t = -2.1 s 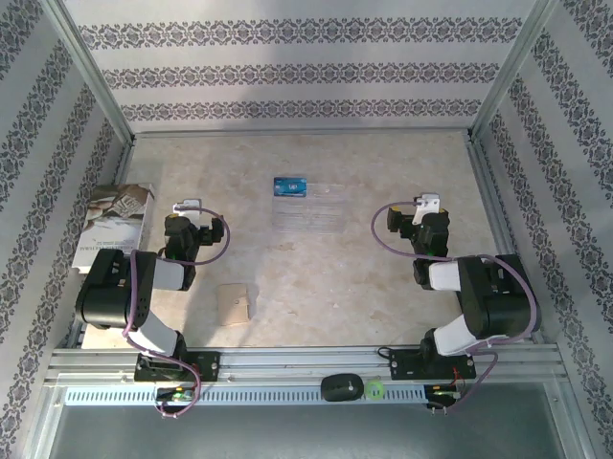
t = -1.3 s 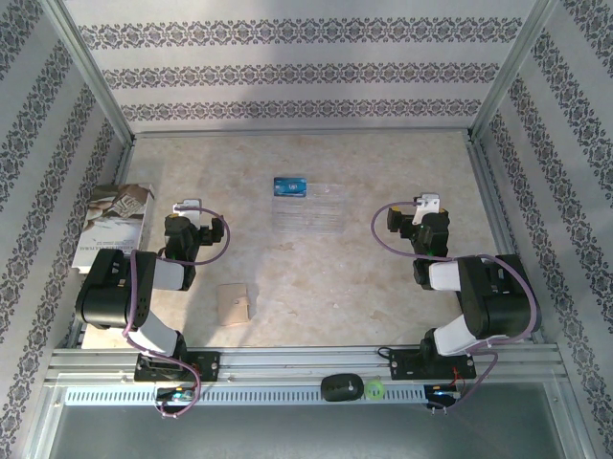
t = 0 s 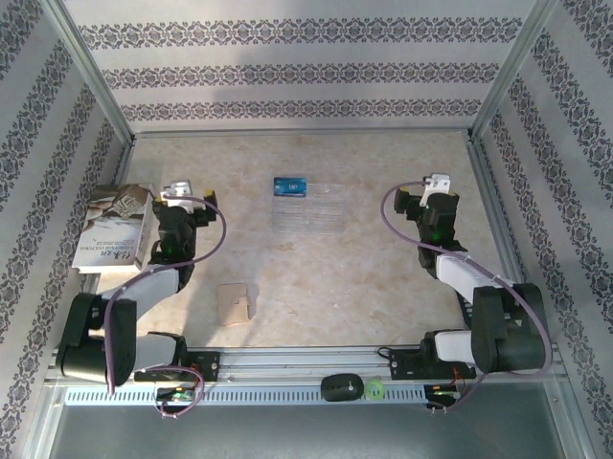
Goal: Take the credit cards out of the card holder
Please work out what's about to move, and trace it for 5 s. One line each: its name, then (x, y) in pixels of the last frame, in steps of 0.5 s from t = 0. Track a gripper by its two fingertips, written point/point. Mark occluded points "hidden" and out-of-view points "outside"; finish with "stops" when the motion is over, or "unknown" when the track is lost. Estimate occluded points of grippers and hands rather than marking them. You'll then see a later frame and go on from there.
beige card holder: (234, 304) (234, 304) (234, 304) (234, 304) (234, 304) (234, 304) (242, 301) (273, 281) (298, 254) (295, 245) (292, 236)
robot's left gripper: (168, 192)/(204, 187) (143, 202)/(162, 178) (187, 218)/(201, 201) (174, 255)/(195, 236) (171, 259)/(194, 240) (166, 260)/(190, 241) (168, 261)/(192, 243) (209, 256)/(226, 245) (262, 231)/(271, 230) (293, 215)/(294, 220) (292, 216)/(293, 216)
robot's right gripper: (406, 184)/(441, 188) (418, 180)/(445, 199) (314, 225)/(340, 225) (249, 279)/(263, 274) (238, 282)/(250, 280) (232, 287)/(245, 285) (235, 287)/(236, 287) (279, 254)/(279, 254) (314, 224)/(314, 224) (312, 215)/(312, 215) (312, 207)/(318, 208)

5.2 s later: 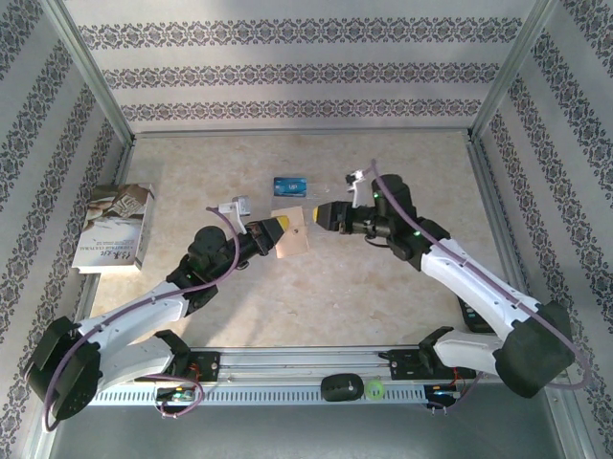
beige card holder: (290, 232) (288, 233) (286, 234) (284, 235) (285, 238) (301, 278) (306, 276) (312, 276) stops
robot's left gripper: (284, 217)/(285, 217) (274, 217)/(276, 216) (274, 219)/(276, 218) (274, 220)/(276, 219) (279, 224)/(281, 223) (286, 264)/(296, 261) (267, 250)/(282, 245) (266, 255)/(283, 251) (277, 262)/(293, 260) (280, 258)/(297, 257) (263, 250)/(286, 248)
robot's right gripper: (312, 209)/(322, 209) (282, 229)/(296, 223) (277, 232)/(292, 226) (284, 227)/(285, 226) (314, 228)/(314, 228) (324, 259)/(324, 259) (310, 258)/(311, 258) (327, 257)/(327, 257) (361, 270)/(361, 270) (344, 246)/(357, 246) (296, 269)/(310, 264)

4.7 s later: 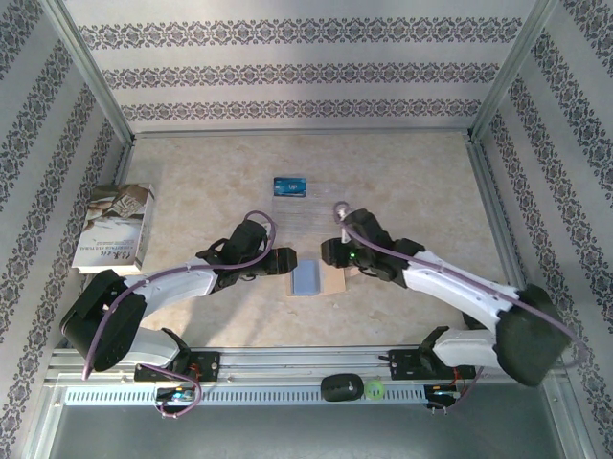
robot's left gripper: (280, 257)/(297, 256) (248, 248)/(274, 244) (241, 253)/(270, 247) (246, 257)/(272, 253) (244, 254)/(273, 249) (243, 254)/(272, 248) (246, 255)/(271, 251) (265, 265)/(274, 264) (272, 267)/(290, 267) stops
robot's right gripper: (321, 246)/(330, 245) (290, 272)/(308, 265) (289, 277)/(311, 267) (293, 271)/(304, 267) (287, 271)/(308, 261) (284, 278)/(307, 267) (285, 274)/(300, 267) (290, 270)/(298, 268) (294, 271)/(304, 268) (295, 270)/(312, 267) (308, 270)/(326, 267)

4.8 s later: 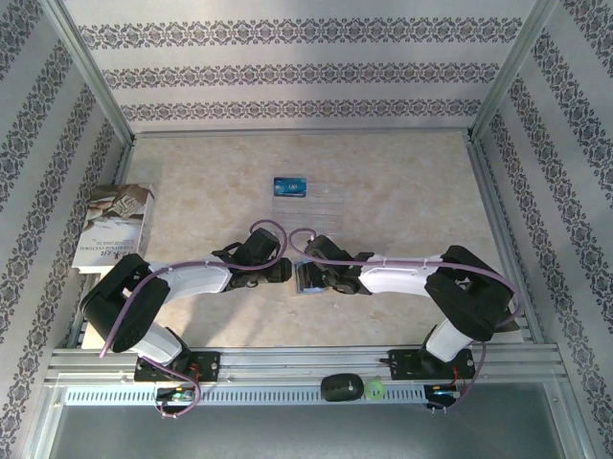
robot's left gripper: (274, 267)/(289, 267) (274, 266)/(294, 267) (273, 265)/(296, 266) (247, 252)/(277, 250) (243, 258)/(273, 256) (254, 265)/(281, 265) (272, 267)/(297, 268) stops
robot's right gripper: (301, 271)/(318, 267) (317, 268)/(331, 266) (338, 258)/(356, 258) (301, 268)/(317, 263) (298, 276)/(315, 269) (304, 271)/(306, 270) (305, 270)/(305, 270) (303, 269)/(304, 269) (303, 269)/(304, 269) (318, 267)/(323, 267) (310, 253)/(316, 253)

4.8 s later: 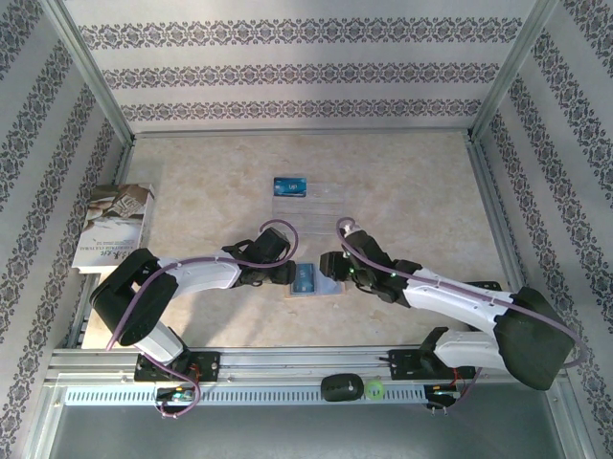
robot's right gripper: (319, 257)/(329, 257) (320, 274)/(321, 274) (313, 261)/(317, 261) (309, 273)/(313, 274) (309, 273)/(314, 274) (307, 273)/(309, 274) (312, 270)/(313, 270) (321, 272)/(321, 272) (313, 270)/(319, 271) stops

